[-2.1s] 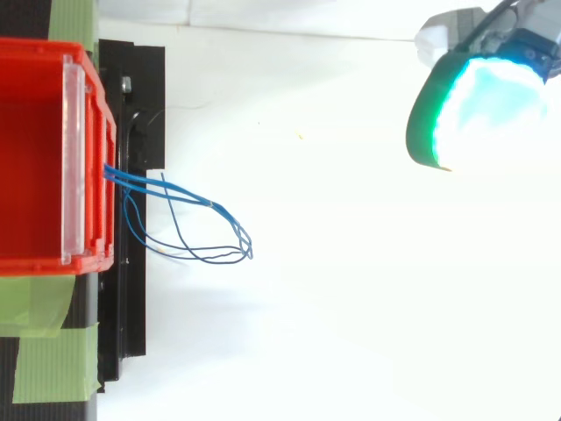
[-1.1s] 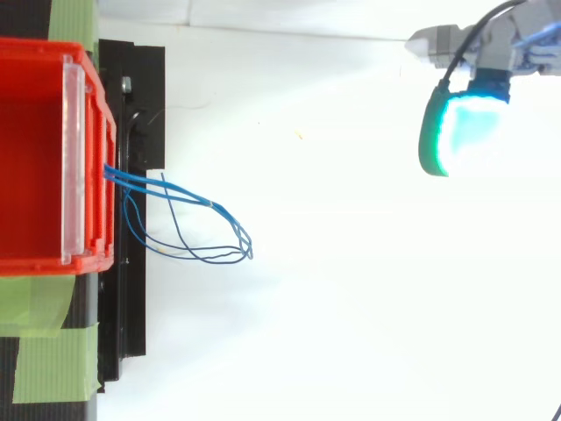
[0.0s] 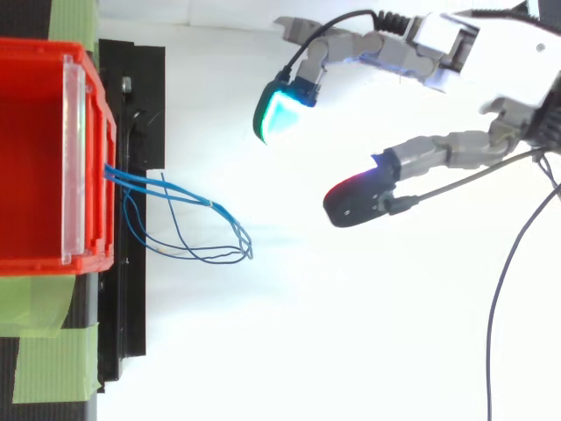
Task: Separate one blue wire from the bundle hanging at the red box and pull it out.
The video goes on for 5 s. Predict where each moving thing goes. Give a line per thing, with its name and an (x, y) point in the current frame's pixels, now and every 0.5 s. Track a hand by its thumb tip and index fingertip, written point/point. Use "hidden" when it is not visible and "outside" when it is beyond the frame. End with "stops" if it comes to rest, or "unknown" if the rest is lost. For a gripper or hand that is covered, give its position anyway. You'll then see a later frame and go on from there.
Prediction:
robot hand: (328, 203)/(273, 146) (268, 231)/(218, 172) (252, 248)/(205, 175) (236, 260)/(193, 190) (221, 271)/(182, 205) (206, 282)/(170, 219) (203, 281)/(169, 221) (201, 279)/(168, 223) (200, 275)/(168, 223) (203, 266)/(171, 220) (207, 259)/(174, 218)

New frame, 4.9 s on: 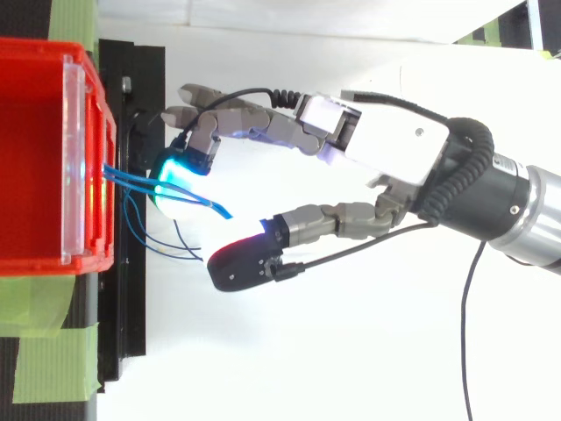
blue wire bundle: (187, 214) (187, 214) (187, 214) (187, 215) (187, 216) (188, 217) (187, 218) (185, 219) (184, 221) (182, 228) (186, 231)
robot hand: (206, 260)/(173, 218) (210, 259)/(177, 218) (211, 254)/(181, 213) (207, 252)/(182, 211) (203, 249)/(183, 208) (200, 247)/(184, 206) (199, 245)/(185, 206) (199, 245)/(188, 212) (191, 249)/(180, 214) (190, 255)/(175, 223) (193, 258)/(176, 229)

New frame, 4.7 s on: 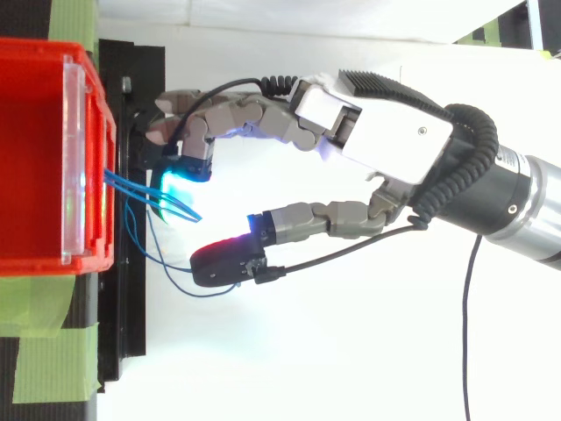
blue wire bundle: (181, 231) (189, 232) (196, 233) (208, 238) (226, 253) (208, 243) (222, 260) (237, 271) (244, 266) (248, 256) (247, 249)
robot hand: (189, 257)/(174, 226) (196, 258)/(178, 231) (202, 260)/(182, 235) (208, 263)/(187, 242) (212, 275)/(193, 258) (216, 283)/(195, 270) (221, 288)/(197, 283) (229, 284)/(202, 292) (235, 271)/(208, 293) (233, 270)/(209, 291) (232, 272)/(209, 286)

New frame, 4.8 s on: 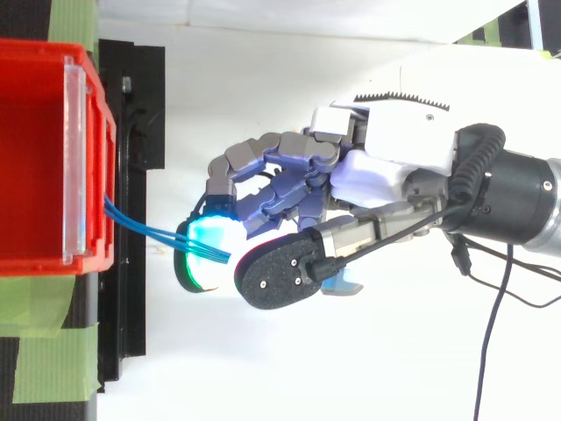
blue wire bundle: (245, 252) (248, 246) (250, 232) (268, 201) (272, 193) (280, 171) (291, 145) (292, 150) (292, 156) (293, 169) (294, 170)
robot hand: (232, 272)/(209, 289) (231, 272)/(210, 282) (230, 262)/(211, 267) (255, 236)/(236, 236) (263, 225)/(245, 226) (280, 204)/(262, 198) (301, 179)/(282, 164) (302, 185)/(285, 167) (304, 191)/(288, 171) (311, 196)/(293, 183) (315, 190)/(302, 183)

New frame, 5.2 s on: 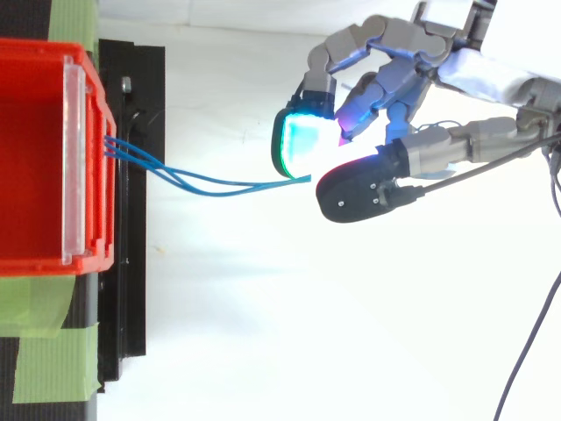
blue wire bundle: (295, 166) (295, 158) (294, 155) (293, 158) (292, 160) (292, 160) (290, 159) (289, 149) (296, 149) (299, 150) (289, 135)
robot hand: (314, 185)/(306, 178) (314, 176)/(306, 172) (312, 170)/(304, 171) (311, 175)/(299, 172) (312, 183)/(296, 175) (316, 194)/(297, 178) (308, 184)/(296, 175) (306, 168)/(296, 161) (309, 172)/(297, 155) (312, 177)/(297, 156) (313, 177)/(305, 158)

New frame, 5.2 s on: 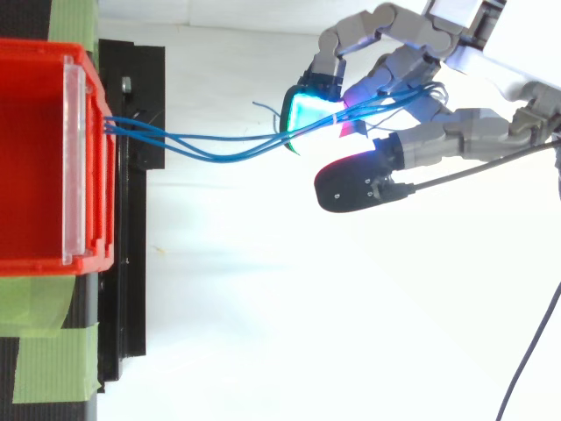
blue wire bundle: (284, 127) (282, 111) (281, 99) (282, 96) (284, 99) (280, 100) (276, 104) (276, 106) stops
robot hand: (314, 177)/(309, 159) (309, 142)/(297, 132) (304, 114)/(289, 113) (299, 104)/(286, 109) (292, 117)/(285, 116) (293, 115)/(283, 118) (295, 121)/(280, 123) (296, 124)/(279, 124) (297, 117)/(281, 124) (298, 111)/(282, 125) (298, 107)/(283, 125)

